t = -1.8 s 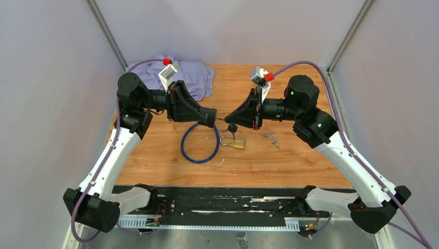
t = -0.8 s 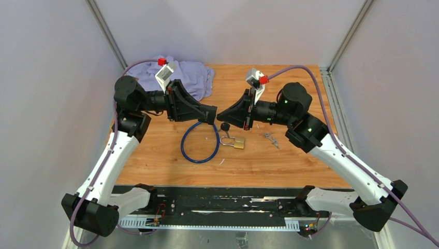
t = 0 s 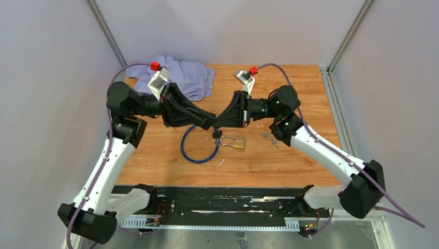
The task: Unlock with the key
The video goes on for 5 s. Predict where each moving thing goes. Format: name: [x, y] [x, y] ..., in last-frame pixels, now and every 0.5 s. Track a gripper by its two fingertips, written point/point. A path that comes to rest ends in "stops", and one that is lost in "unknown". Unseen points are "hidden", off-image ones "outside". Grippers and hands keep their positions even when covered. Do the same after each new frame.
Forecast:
black padlock: [203, 118] [205, 122] [205, 122] [204, 121] [204, 118] [204, 118] [204, 119] [203, 124] [205, 125] [203, 129] [201, 132]
robot's left gripper: [204, 115]/[203, 120] [207, 117]/[206, 121] [207, 118]/[207, 121] [207, 117]/[207, 121] [207, 114]/[207, 117] [207, 113]/[207, 116] [207, 114]/[207, 117] [200, 100]/[202, 113] [193, 117]/[194, 131] [189, 130]/[189, 131] [185, 129]/[185, 131]
robot's right gripper: [212, 123]/[212, 123] [215, 123]/[216, 116] [213, 118]/[214, 112] [211, 122]/[212, 117] [210, 121]/[210, 119] [209, 121]/[209, 118] [207, 120]/[207, 118] [208, 124]/[208, 123] [211, 125]/[211, 124] [206, 131]/[206, 130] [203, 129]/[203, 129]

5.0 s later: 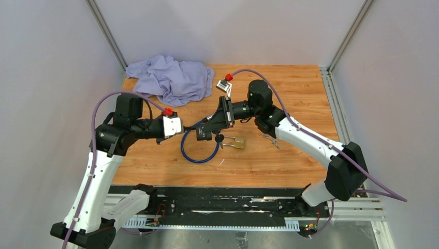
black padlock: [201, 132] [213, 115] [242, 114] stops
black-headed keys: [219, 139] [227, 125] [251, 120] stops
robot's left gripper: [185, 129]/[185, 131] [181, 107]/[184, 126] [172, 99]/[183, 117] [168, 102]/[181, 119] [167, 104]/[181, 122] [156, 108]/[172, 123] [149, 105]/[168, 119] [145, 107]/[164, 120] [152, 111]/[170, 124] [159, 115]/[175, 128] [161, 115]/[176, 128]
robot's right gripper: [203, 129]/[203, 129] [216, 113]/[217, 114] [242, 111]/[245, 112] [242, 115]/[245, 116] [241, 112]/[247, 113] [247, 107]/[259, 108] [253, 98]/[267, 97] [269, 100]/[285, 106] [252, 116]/[270, 118] [258, 131]/[273, 132] [264, 136]/[277, 137]

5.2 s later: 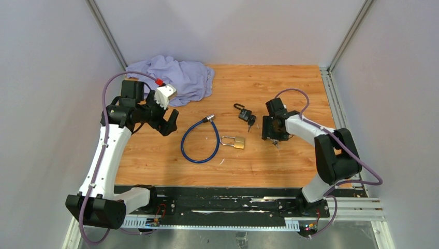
small silver keys: [275, 143] [271, 146] [263, 151] [257, 153] [256, 153] [256, 154] [247, 148] [236, 142] [220, 138] [208, 146] [202, 150]
robot's left gripper: [162, 114]/[177, 128] [162, 115]/[177, 128] [162, 115]/[177, 128] [162, 115]/[177, 129] [162, 115]/[176, 128] [162, 115]/[176, 129] [163, 116]/[177, 129] [170, 124]/[181, 140] [180, 127]/[186, 148] [183, 124]/[185, 147] [190, 133]/[189, 154]
robot's right gripper: [266, 138]/[279, 140] [268, 139]/[272, 140] [255, 150]/[259, 150] [253, 152]/[261, 152] [255, 153]/[257, 153] [253, 153]/[256, 153] [251, 151]/[254, 151] [240, 144]/[242, 143] [219, 138]/[220, 136] [208, 149]/[208, 147] [203, 150]/[203, 149]

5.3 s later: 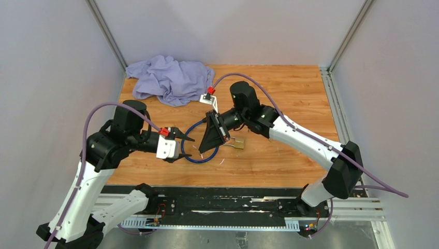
small silver keys: [199, 152] [199, 153] [198, 153] [193, 147] [196, 147] [196, 143] [195, 140] [193, 138] [194, 139] stops
robot's left gripper: [195, 141]/[193, 154] [196, 147]/[195, 151] [194, 150]/[194, 150] [187, 145]/[187, 145] [194, 143]/[194, 143] [192, 138]/[192, 138] stops
robot's right gripper: [200, 151]/[199, 150] [199, 152]/[199, 151] [198, 151]/[198, 150] [202, 135]/[203, 131] [196, 142]/[196, 139] [198, 140]/[197, 138] [196, 137]/[196, 136] [195, 140]/[196, 135] [195, 140]/[197, 135] [197, 137]/[199, 134] [197, 130]/[197, 128]

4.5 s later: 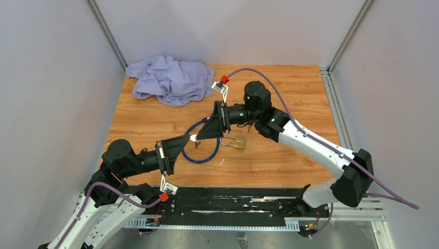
small silver keys: [195, 141] [195, 141] [195, 142] [196, 142] [200, 139] [206, 135] [216, 134] [226, 133] stops
robot's left gripper: [190, 136]/[190, 136] [191, 137]/[191, 137] [191, 136]/[191, 136] [191, 135]/[191, 135] [191, 134]/[191, 134] [188, 109]/[184, 126] [189, 112]/[198, 132] [199, 117]/[206, 131] [197, 115]/[205, 126] [192, 111]/[202, 121] [182, 108]/[195, 117]
robot's right gripper: [197, 137]/[199, 133] [197, 130]/[197, 128] [194, 134]/[193, 133] [193, 138]/[193, 137] [193, 137]/[193, 137] [206, 129]/[206, 129] [218, 129]/[218, 129] [226, 129]/[227, 129] stops

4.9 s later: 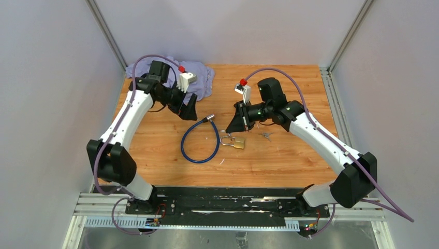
small silver keys: [226, 134] [227, 134] [229, 134] [230, 135] [230, 135] [231, 135] [225, 137] [223, 141] [223, 147] [220, 144] [216, 143]
blue cable lock: [200, 140] [200, 140] [200, 140] [200, 140] [195, 142] [191, 137] [185, 144] [184, 150] [187, 146] stops
robot's left gripper: [185, 109]/[197, 118] [184, 113]/[197, 119] [194, 114]/[204, 122] [196, 121]/[201, 126] [195, 125]/[195, 125] [192, 117]/[192, 117] [186, 124]/[186, 125] [185, 134]/[185, 134] [187, 127]/[187, 128] stops
robot's right gripper: [226, 131]/[227, 130] [227, 130]/[228, 130] [229, 130]/[230, 130] [230, 130]/[230, 130] [230, 130]/[230, 130] [231, 131]/[231, 130] [224, 134]/[225, 134] [219, 140]/[220, 139] [221, 148]/[221, 148] [218, 141]/[218, 140] [213, 141]/[214, 140]

